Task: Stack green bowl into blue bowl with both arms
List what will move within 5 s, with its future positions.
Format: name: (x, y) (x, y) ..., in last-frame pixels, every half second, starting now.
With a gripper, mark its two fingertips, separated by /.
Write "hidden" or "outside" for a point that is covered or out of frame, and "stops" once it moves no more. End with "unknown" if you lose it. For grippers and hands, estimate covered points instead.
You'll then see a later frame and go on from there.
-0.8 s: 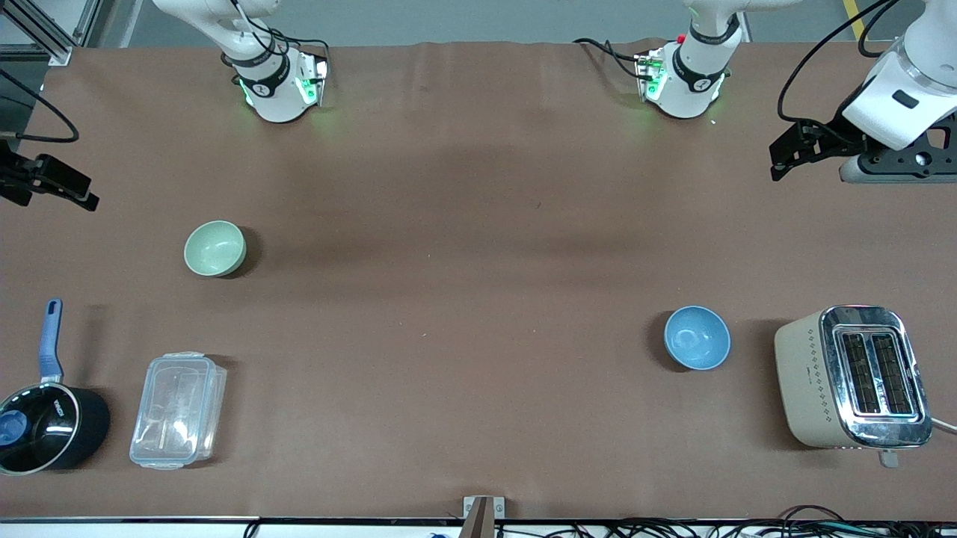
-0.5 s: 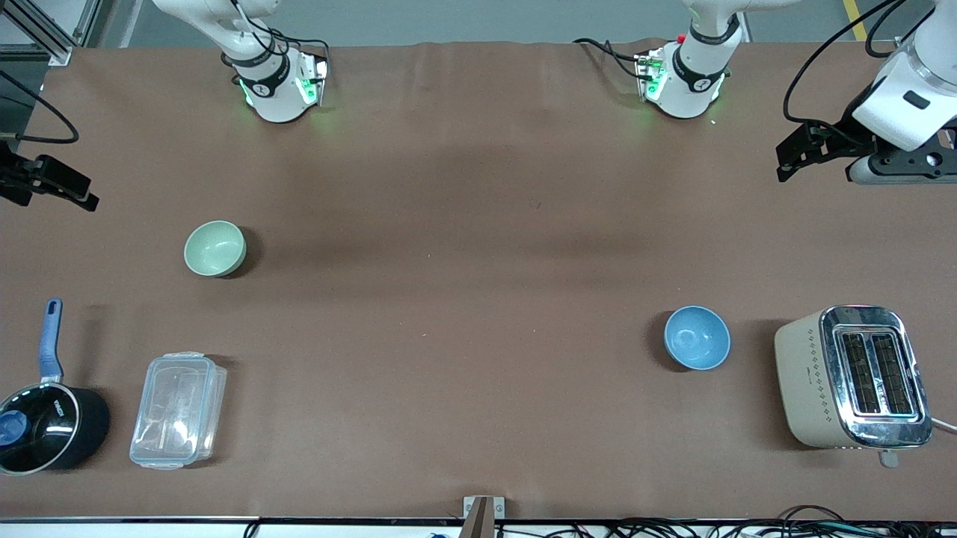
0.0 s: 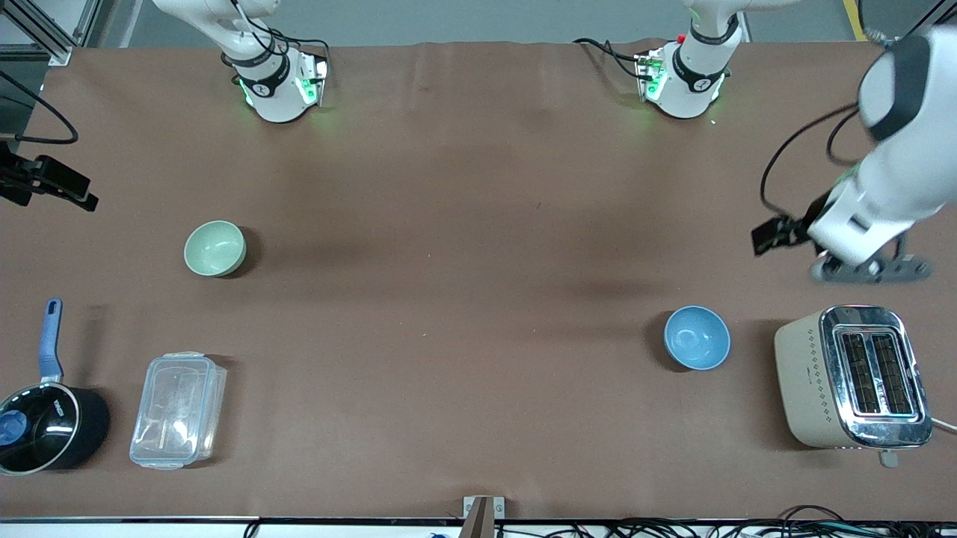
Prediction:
green bowl: (215, 248) (215, 248) (215, 248) (215, 248) (216, 248) (217, 248) (217, 249) (211, 247) (291, 249) (375, 251) (422, 255)
blue bowl: (697, 338) (697, 338) (695, 338) (693, 340) (677, 338) (606, 322) (499, 274) (459, 268) stops
robot's left gripper: (756, 254)/(812, 253) (716, 320)/(760, 314) (706, 337)/(743, 332) (711, 337)/(727, 335) (716, 340)/(718, 339) (635, 323)/(637, 323) (528, 274)/(529, 274) (482, 267)/(484, 266) (483, 289)/(510, 286) (647, 319)/(698, 309) (763, 266)/(822, 261)
robot's right gripper: (32, 201)/(93, 206) (37, 206)/(94, 211) (93, 256)/(137, 256) (141, 265)/(177, 264) (172, 265)/(199, 261) (192, 260)/(206, 257) (199, 257)/(200, 256) (191, 254)/(193, 254) (247, 249)/(249, 249) (350, 247)/(352, 247) (408, 256)/(409, 256)

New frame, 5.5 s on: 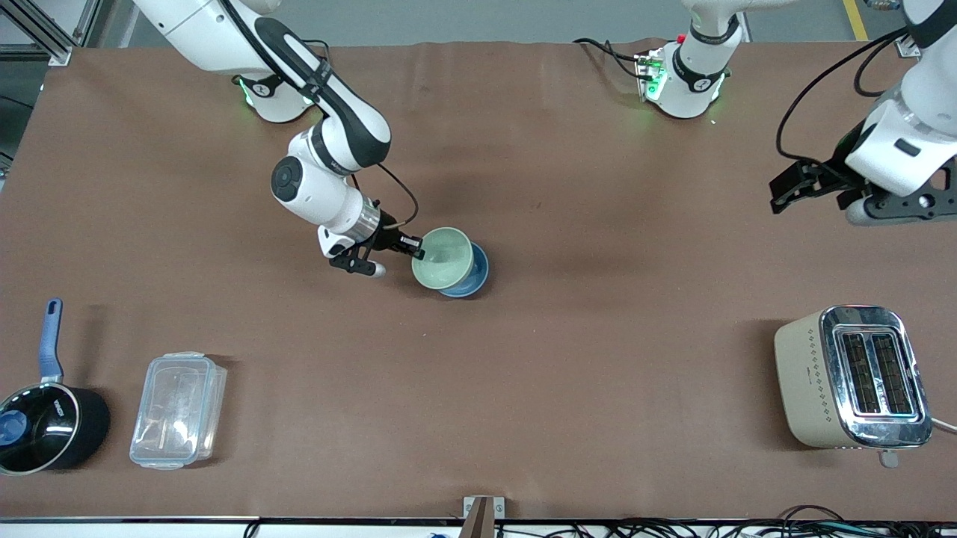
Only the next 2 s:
robot's right gripper: (420, 256)/(421, 256) (425, 254)/(427, 255) (421, 256)/(434, 258) (407, 248)/(437, 255) (265, 244)/(307, 253)

